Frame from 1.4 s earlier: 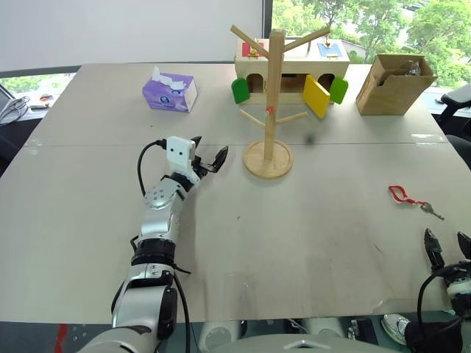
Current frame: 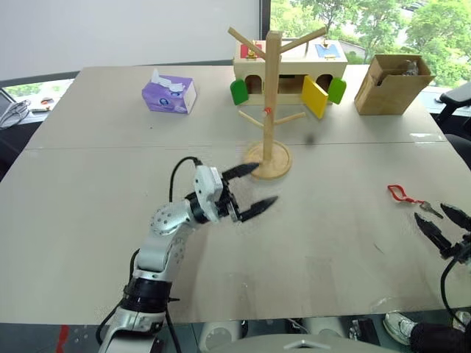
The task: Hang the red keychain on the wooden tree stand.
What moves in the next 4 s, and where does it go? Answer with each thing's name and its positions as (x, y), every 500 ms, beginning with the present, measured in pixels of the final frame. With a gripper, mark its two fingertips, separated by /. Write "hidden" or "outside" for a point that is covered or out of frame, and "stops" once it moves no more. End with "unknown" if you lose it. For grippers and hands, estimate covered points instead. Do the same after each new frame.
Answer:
red keychain with key: (415, 201) (415, 201) (415, 201) (411, 199) (333, 136) (293, 119) (276, 134) (267, 122) (269, 129)
left gripper: (259, 164)/(278, 196) (272, 187)/(284, 226) (276, 199)/(286, 241) (274, 196)/(285, 238) (251, 152)/(272, 187) (222, 124)/(250, 148) (219, 108)/(250, 133) (222, 109)/(253, 133) (213, 108)/(245, 129)
right gripper: (414, 213)/(441, 204) (408, 207)/(427, 195) (399, 209)/(410, 195) (400, 201)/(404, 197) (341, 137)/(345, 132) (297, 114)/(301, 108) (278, 129)/(281, 123) (275, 120)/(283, 108) (288, 130)/(312, 98)

